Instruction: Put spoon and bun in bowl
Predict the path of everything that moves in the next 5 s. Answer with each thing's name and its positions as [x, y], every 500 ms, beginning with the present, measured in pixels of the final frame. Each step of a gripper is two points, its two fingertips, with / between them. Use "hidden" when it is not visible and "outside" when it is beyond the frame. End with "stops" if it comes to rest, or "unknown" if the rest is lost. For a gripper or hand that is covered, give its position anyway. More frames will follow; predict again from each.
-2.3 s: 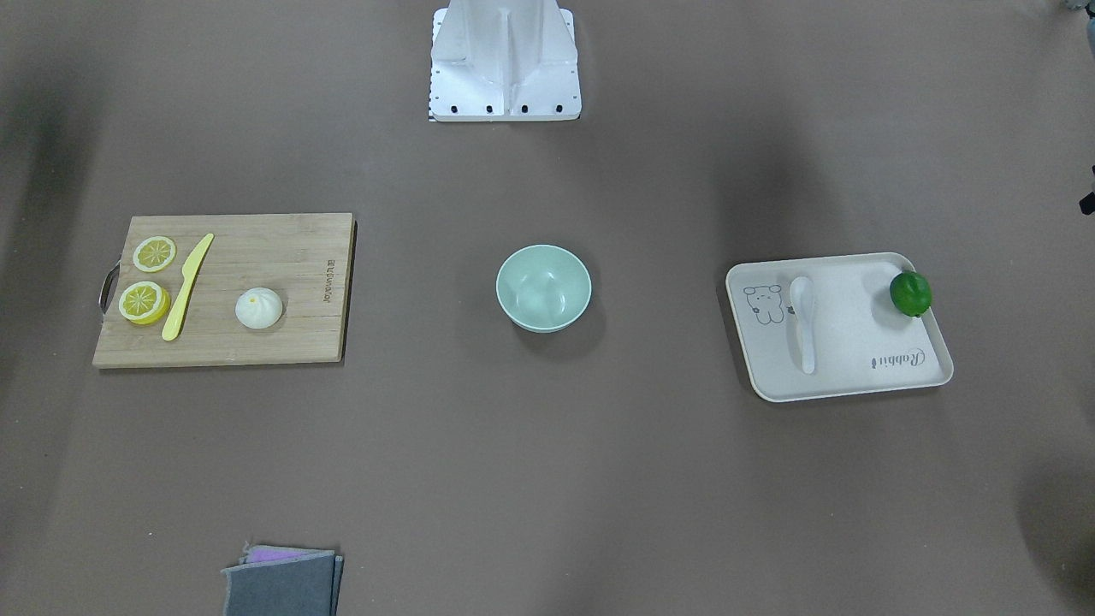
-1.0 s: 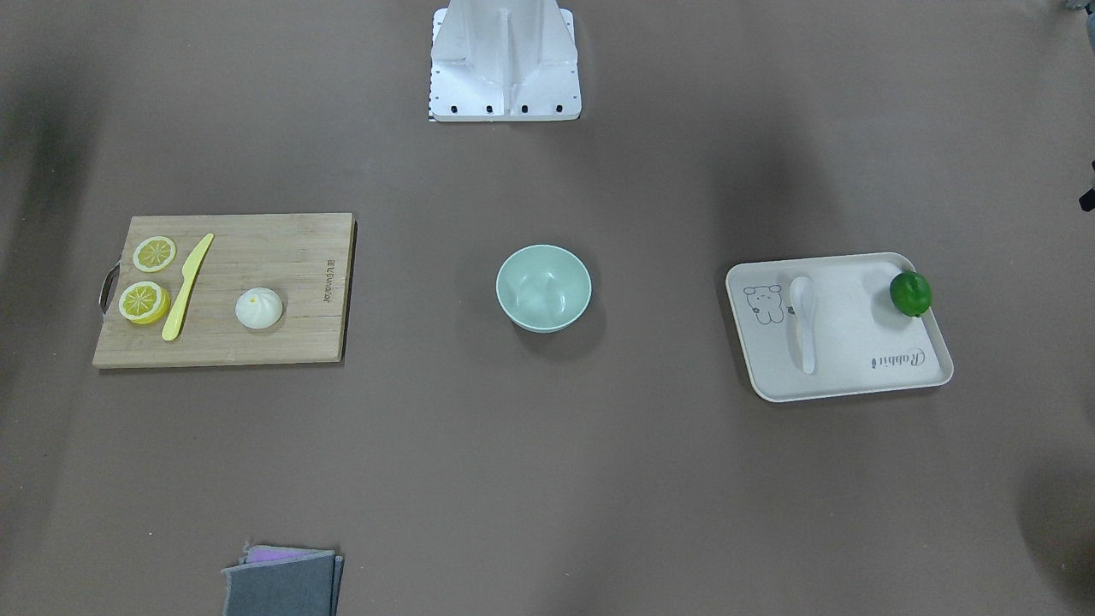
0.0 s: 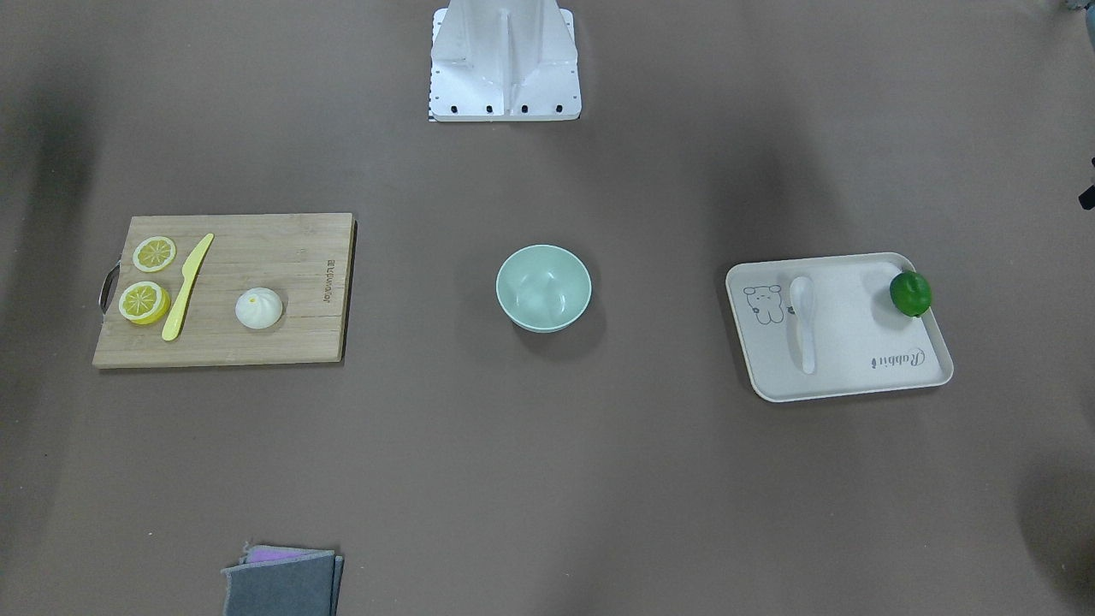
white spoon: [802, 320] [802, 320] [802, 320] [802, 320] [802, 320] [802, 320] [769, 317] [711, 311] [622, 299] [571, 304] [554, 307]
robot's left gripper: outside/[1082, 206] [1093, 244]/[1032, 227] [953, 291]/[891, 284] [848, 329]/[797, 324] [822, 330]/[789, 326] [813, 329]/[787, 326] [786, 329]/[782, 329] [718, 311]/[714, 310] [601, 293]/[597, 292] [563, 307]/[558, 306] [587, 310]/[532, 295]
robot's right gripper: outside outside outside [81, 271]/[10, 288] [120, 277]/[50, 294] [127, 276]/[58, 292] [133, 276]/[63, 292] [181, 284]/[112, 296] [228, 286]/[161, 297] [254, 293]/[188, 304] [270, 301]/[205, 312]

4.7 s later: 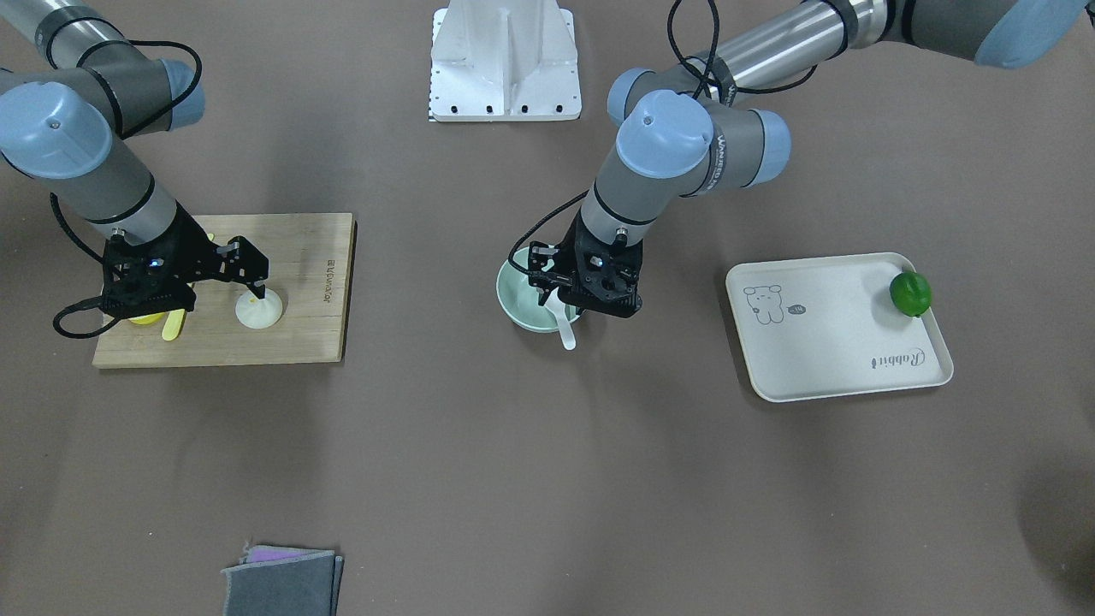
white bun: [258, 308] [258, 308] [270, 307] [297, 305] [399, 295] [502, 285] [542, 280] [536, 279] stops
robot's left gripper: [575, 311]/[544, 303] [590, 309]/[529, 293] [593, 311]/[532, 296] [643, 314]/[579, 298] [825, 300]/[764, 275] [917, 296]/[857, 268] [925, 294]/[865, 266] [929, 295]/[869, 269] [1000, 297]/[935, 271] outside/[1081, 252] outside
robot's right gripper: [262, 297]/[196, 308] [277, 305]/[215, 316] [272, 310]/[245, 315] [293, 308]/[280, 311] [400, 300]/[390, 302] [523, 287]/[515, 289] [566, 280]/[555, 282] [527, 274]/[467, 282] [271, 289]/[202, 301] [47, 303]/outside outside

